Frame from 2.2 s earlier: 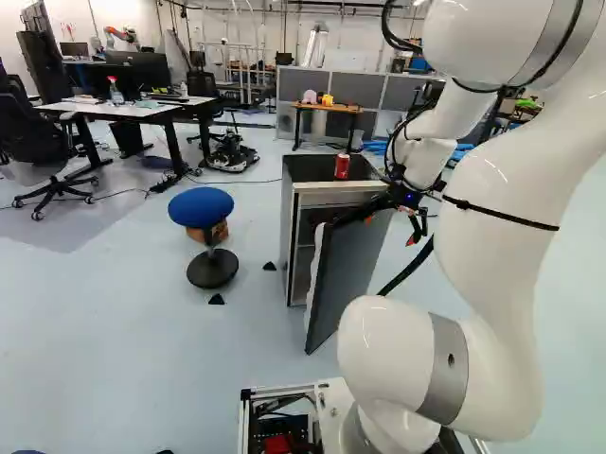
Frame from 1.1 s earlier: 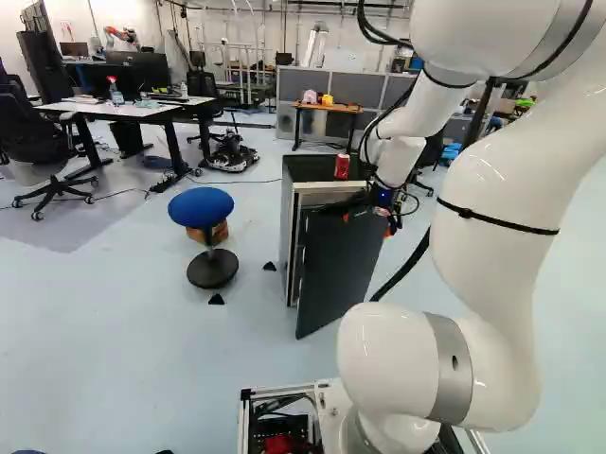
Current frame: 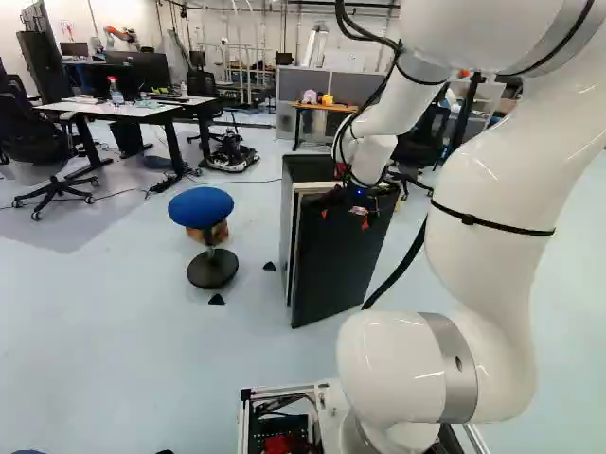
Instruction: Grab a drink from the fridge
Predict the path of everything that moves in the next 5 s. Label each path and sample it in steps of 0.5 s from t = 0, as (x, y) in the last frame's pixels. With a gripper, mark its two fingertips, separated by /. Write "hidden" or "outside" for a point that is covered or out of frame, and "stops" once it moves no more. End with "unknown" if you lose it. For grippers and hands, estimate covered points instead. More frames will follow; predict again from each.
robot's right gripper: (325, 215)/(361, 226) (319, 211)/(354, 220) (315, 206)/(349, 214) (313, 203)/(347, 210) (314, 200)/(347, 206) (315, 204)/(350, 211) (319, 209)/(354, 216) (323, 205)/(360, 212) (326, 193)/(364, 199) (328, 177)/(365, 182) (327, 170)/(363, 174)

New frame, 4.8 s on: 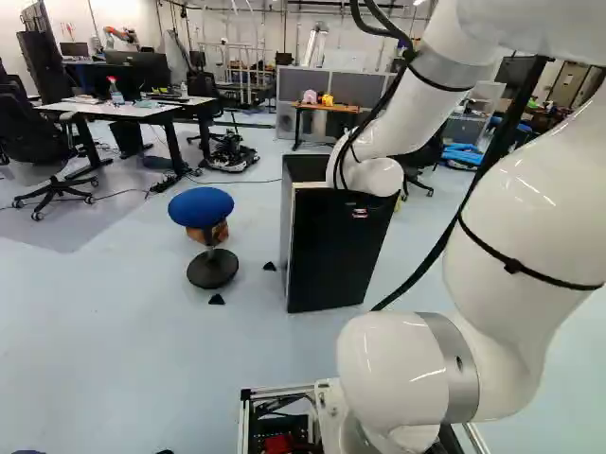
robot's right gripper: (327, 173)/(364, 177) (326, 166)/(362, 170) (324, 163)/(359, 166) (323, 166)/(356, 169) (326, 162)/(359, 165) (327, 161)/(358, 164) (330, 158)/(360, 161) (329, 163)/(359, 166) (328, 164)/(358, 167) (330, 164)/(356, 166) (337, 164)/(348, 165)

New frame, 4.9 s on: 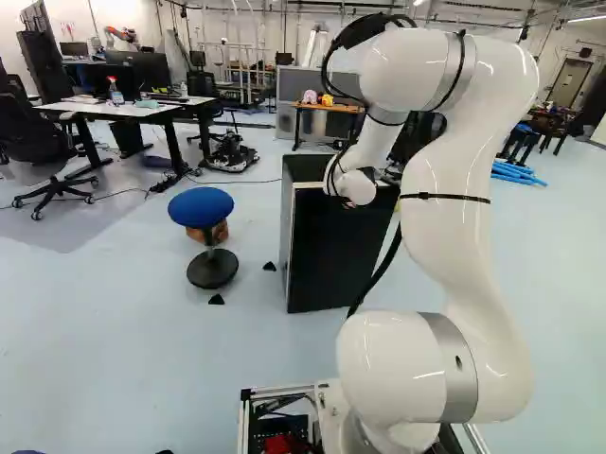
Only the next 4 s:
red soda can: hidden hidden hidden hidden hidden hidden hidden (336, 190) (334, 203)
robot's right gripper: (336, 164)/(348, 165) (337, 158)/(349, 159) (338, 153)/(350, 154) (337, 154)/(350, 155) (335, 156)/(347, 157) (331, 161)/(344, 162) (326, 174)/(340, 174) (323, 188)/(338, 188) (322, 199)/(338, 199)

